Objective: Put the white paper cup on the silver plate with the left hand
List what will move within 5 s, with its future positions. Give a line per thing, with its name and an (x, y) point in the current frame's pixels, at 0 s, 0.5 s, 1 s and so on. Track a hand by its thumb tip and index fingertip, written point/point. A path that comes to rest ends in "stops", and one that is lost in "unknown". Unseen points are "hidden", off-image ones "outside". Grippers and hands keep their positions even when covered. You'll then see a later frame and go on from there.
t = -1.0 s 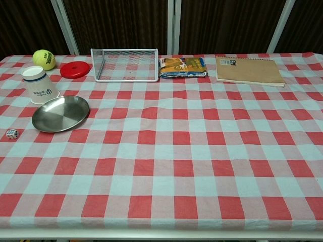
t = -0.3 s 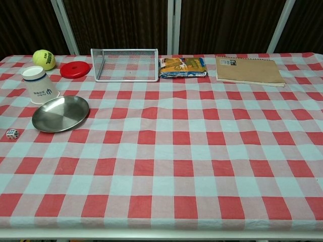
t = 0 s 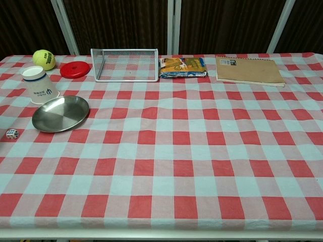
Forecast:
white die: (13, 134) (13, 134) (13, 133) (45, 108) (57, 117) (53, 120) (53, 120) (53, 120) (53, 120) (53, 120) hidden
white paper cup: (40, 86) (40, 86) (40, 86) (40, 86) (40, 86) (40, 86) (40, 86) (40, 83) (45, 83) (52, 93) (53, 104)
black five-fingered robot hand: outside (11, 137)/(15, 125) (12, 136)/(15, 128) (44, 111)/(47, 103) (45, 109)/(53, 93) (13, 85)/(15, 63) (26, 85)/(25, 63) (38, 82)/(37, 65) (41, 81)/(41, 64) (47, 92)/(51, 73) (49, 103)/(52, 85)

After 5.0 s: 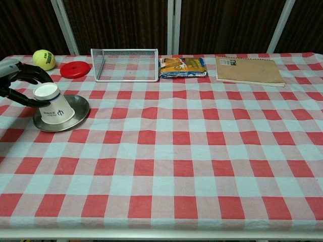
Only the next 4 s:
white paper cup: (53, 104) (62, 103) (53, 99) (61, 107) (59, 101) (52, 98) (63, 107) (59, 83) (62, 78)
black five-fingered robot hand: (49, 103)/(52, 85) (57, 102)/(61, 83) (49, 98)/(52, 80) (56, 107)/(62, 87) (54, 100)/(59, 81) (48, 97)/(51, 79) (58, 107)/(63, 86) (54, 81)/(56, 63) (60, 76)/(59, 59)

